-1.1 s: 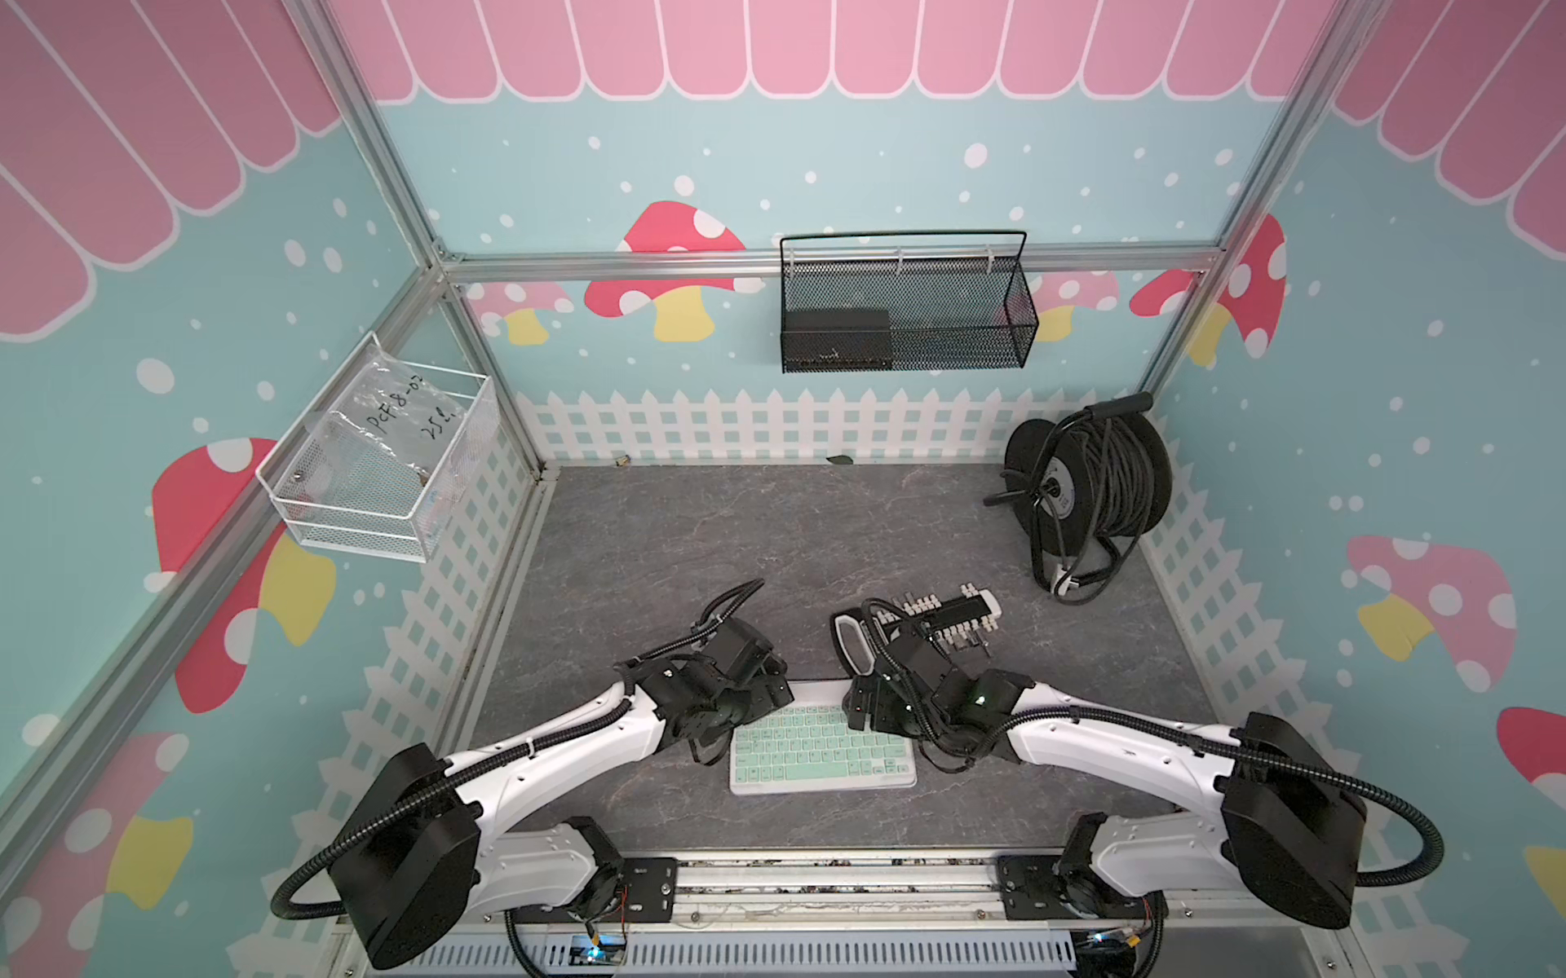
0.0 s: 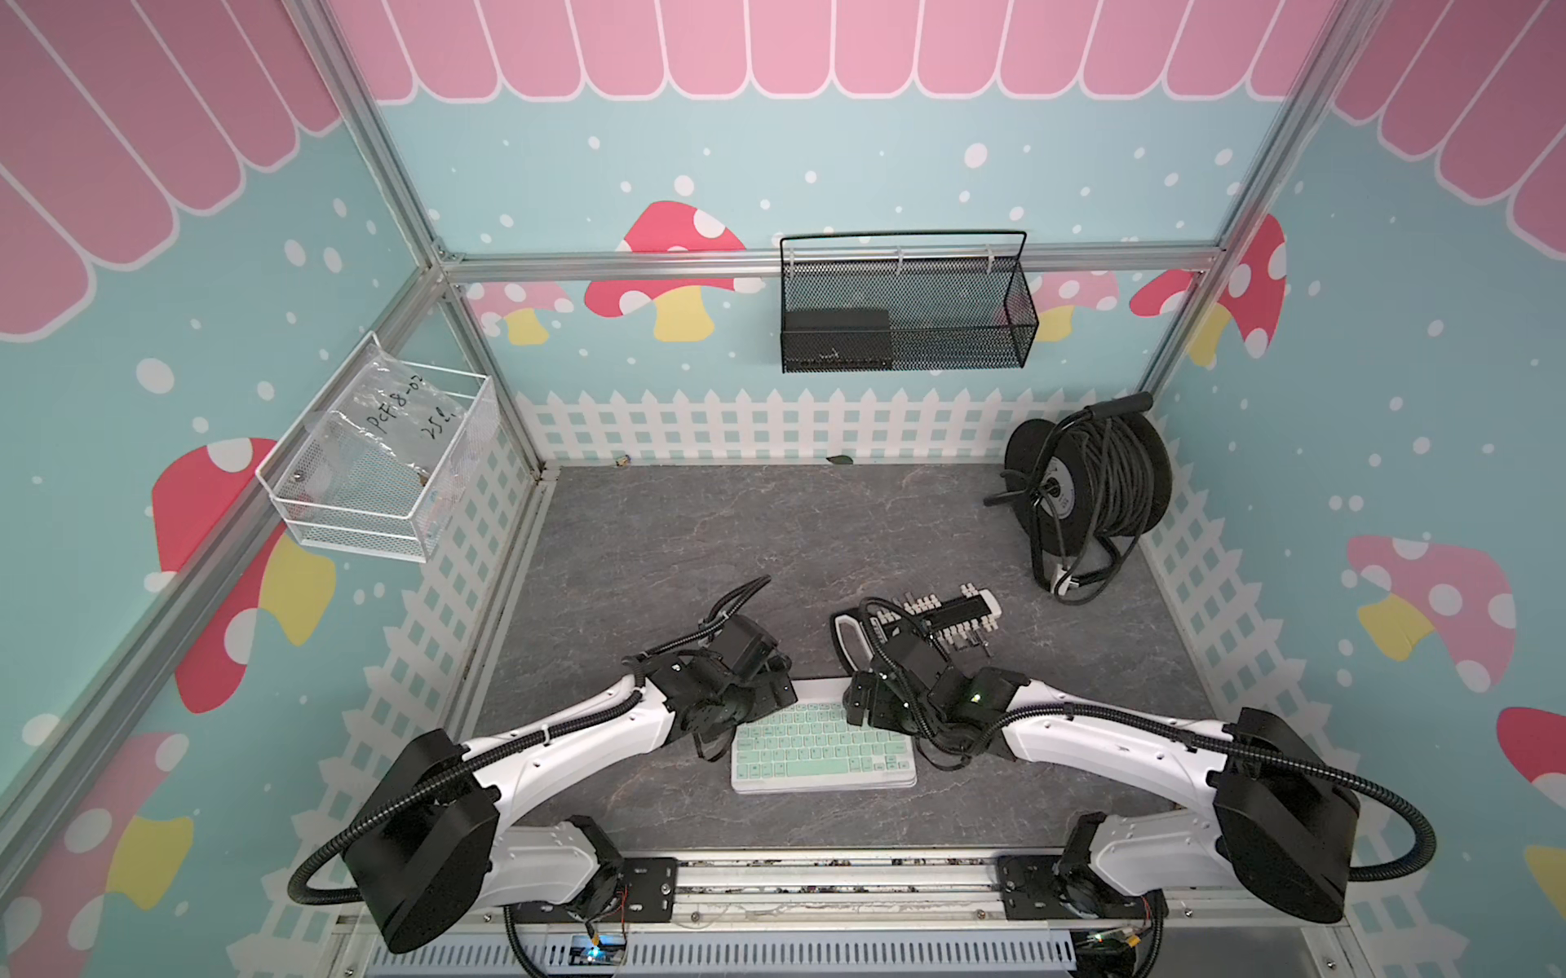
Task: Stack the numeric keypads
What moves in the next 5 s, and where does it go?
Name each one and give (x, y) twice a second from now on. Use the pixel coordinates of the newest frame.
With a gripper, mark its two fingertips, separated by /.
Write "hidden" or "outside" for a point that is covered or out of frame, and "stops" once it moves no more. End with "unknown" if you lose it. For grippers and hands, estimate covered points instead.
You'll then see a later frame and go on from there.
robot's left gripper: (738, 712)/(792, 684) (733, 713)/(788, 685) (732, 713)/(787, 687) (734, 712)/(789, 688) (728, 710)/(785, 686) (647, 639)/(703, 606) (579, 588)/(638, 563) (566, 607)/(625, 585) (584, 591)/(643, 576) stops
robot's right gripper: (853, 703)/(910, 715) (846, 701)/(904, 712) (844, 702)/(903, 713) (845, 699)/(904, 710) (862, 691)/(922, 704) (928, 612)/(992, 631) (1005, 557)/(1074, 572) (1025, 585)/(1092, 596) (1033, 586)/(1098, 595) (1021, 588)/(1086, 591) (1020, 588)/(1085, 590)

